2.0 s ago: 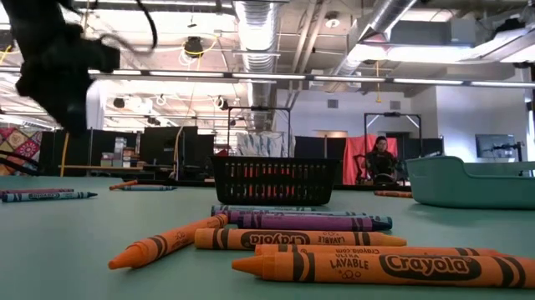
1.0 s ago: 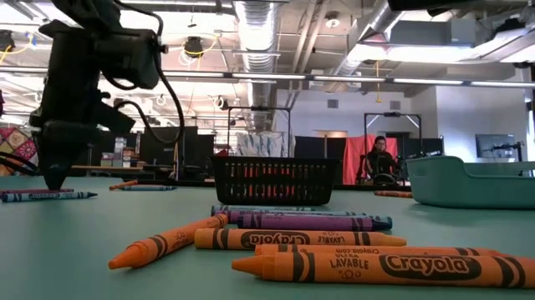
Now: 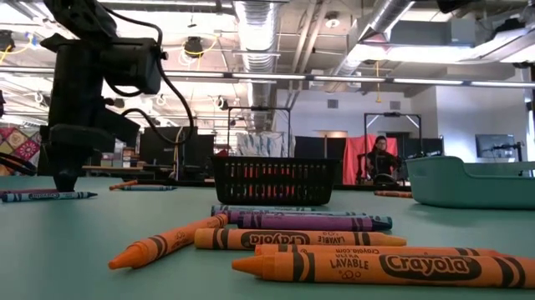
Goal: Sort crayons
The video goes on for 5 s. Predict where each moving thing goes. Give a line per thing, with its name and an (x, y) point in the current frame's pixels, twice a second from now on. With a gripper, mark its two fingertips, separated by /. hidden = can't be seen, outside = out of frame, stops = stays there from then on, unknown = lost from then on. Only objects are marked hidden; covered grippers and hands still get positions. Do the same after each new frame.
purple crayon: (30, 192) (57, 190) (141, 169) (225, 148) hidden hidden hidden hidden hidden hidden hidden
robot's left gripper: (60, 195)/(60, 197) (105, 188)/(106, 188) (218, 93)/(218, 91) (275, 127)/(275, 126) (280, 143)/(281, 140) (210, 112)/(210, 111) (161, 95)/(153, 85) (116, 159)/(108, 151) (258, 166)/(251, 165) (269, 190)/(266, 195) (257, 239)/(254, 248)
robot's right gripper: outside outside outside/(404, 4) (408, 5)/(396, 13) (406, 30)/(396, 36) (379, 102)/(377, 102) (325, 96)/(326, 102) (323, 85)/(323, 91) (325, 85)/(324, 92) (329, 89)/(327, 95) (328, 89)/(327, 95)

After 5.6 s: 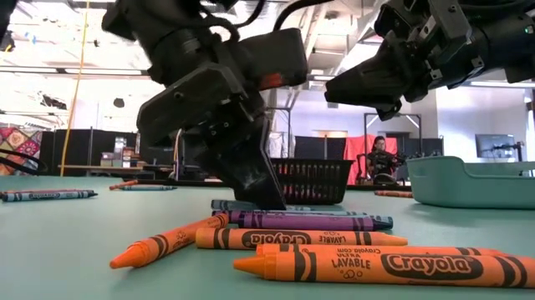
light blue crayon: (276, 207) (316, 148) (368, 102) (416, 98) (442, 129) hidden hidden hidden hidden hidden hidden
robot's left gripper: (277, 217)/(276, 218) (329, 143)/(329, 143) (386, 103)/(387, 102) (439, 98)/(440, 97) (470, 133)/(472, 132) (441, 146)/(453, 142) (302, 93)/(306, 95) (188, 92)/(193, 95) (119, 161)/(125, 165) (121, 181)/(128, 184) (131, 178)/(137, 181)
robot's right gripper: (328, 89)/(327, 95) (386, 30)/(380, 38) outside outside outside outside outside outside outside outside outside

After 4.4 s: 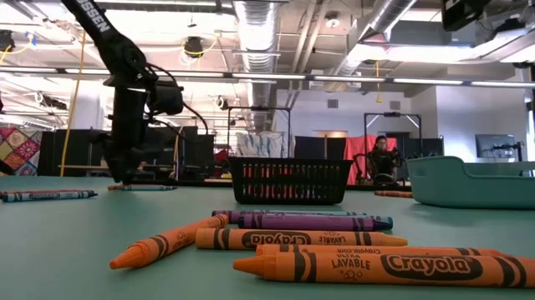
orange crayon: (125, 187) (126, 187) (127, 187) (127, 187) (127, 187) (137, 183) (186, 159) (230, 136) (250, 122) (253, 124) hidden
robot's left gripper: (119, 181)/(126, 185) (132, 178)/(138, 181) (132, 178)/(135, 181) (129, 180)/(132, 182) (123, 193)/(124, 194) (122, 183)/(122, 183) (164, 161)/(164, 161) (223, 141)/(224, 140) (256, 119)/(257, 118) (254, 138)/(255, 137) (264, 150)/(265, 148)

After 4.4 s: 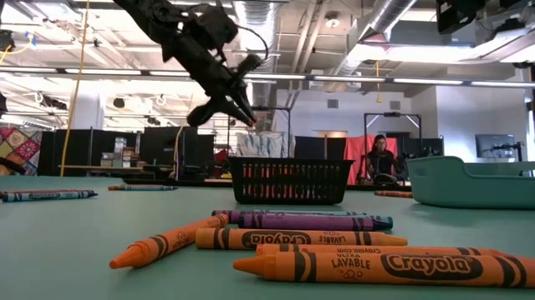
light orange crayon: (300, 239) (300, 239) (300, 239) (300, 239) (300, 239) (300, 239) (300, 239) (299, 236) (292, 235) (298, 164) (309, 77)
orange crayon: (170, 242) (170, 242) (170, 242) (170, 242) (170, 242) (170, 242) (170, 242) (170, 242) (144, 240) (131, 239) (124, 239)
robot's left gripper: (254, 127)/(255, 126) (265, 149)/(266, 147) (261, 153)/(268, 147) (260, 116)/(268, 106) (167, 127)/(174, 121) (193, 77)/(182, 52) (295, 98)/(281, 70) (280, 215)/(268, 226) (247, 232)/(229, 246) (226, 269)/(223, 270) (301, 59)/(301, 58)

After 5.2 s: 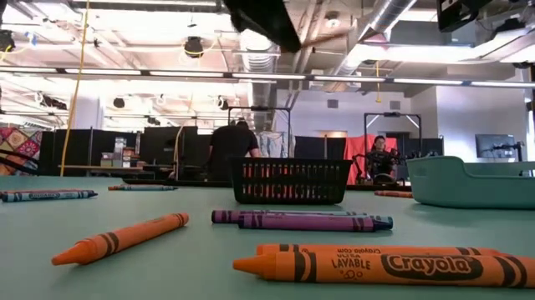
robot's left gripper: (299, 57)/(299, 57) (273, 153)/(274, 152) (275, 173)/(283, 170) (263, 114)/(272, 109) (231, 68)/(237, 63) (204, 79)/(204, 71) (192, 88)/(189, 84) (186, 99)/(182, 97) (186, 99)/(182, 97) (185, 102)/(181, 100) (185, 103)/(181, 101)
robot's right gripper: outside outside outside outside outside/(372, 3) (330, 48)/(332, 54) (379, 161)/(385, 162) (396, 169)/(406, 171) (388, 184)/(397, 185) (398, 192)/(407, 191) (403, 203)/(408, 202)

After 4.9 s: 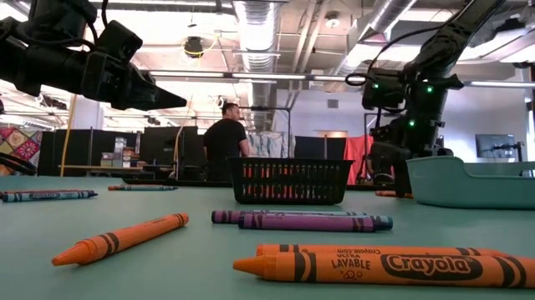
orange crayon: (400, 194) (352, 171) (303, 147) (274, 133) hidden hidden hidden hidden hidden hidden hidden
robot's left gripper: (185, 103)/(181, 102) (182, 115)/(178, 116) (181, 105)/(179, 105) (180, 109)/(177, 109) (179, 112)/(176, 112) (174, 124)/(171, 120) (151, 86)/(140, 65) (2, 58)/outside (40, 127)/(40, 131) (83, 174)/(85, 173) (71, 173)/(72, 176)
robot's right gripper: (400, 198)/(407, 198) (396, 188)/(397, 188) (305, 127)/(305, 128) (273, 150)/(274, 151) (277, 157)/(284, 159) (280, 94)/(286, 99) (322, 56)/(325, 65) (352, 22)/(346, 38) (347, 29)/(339, 41) (349, 42)/(340, 52) (351, 45)/(343, 56)

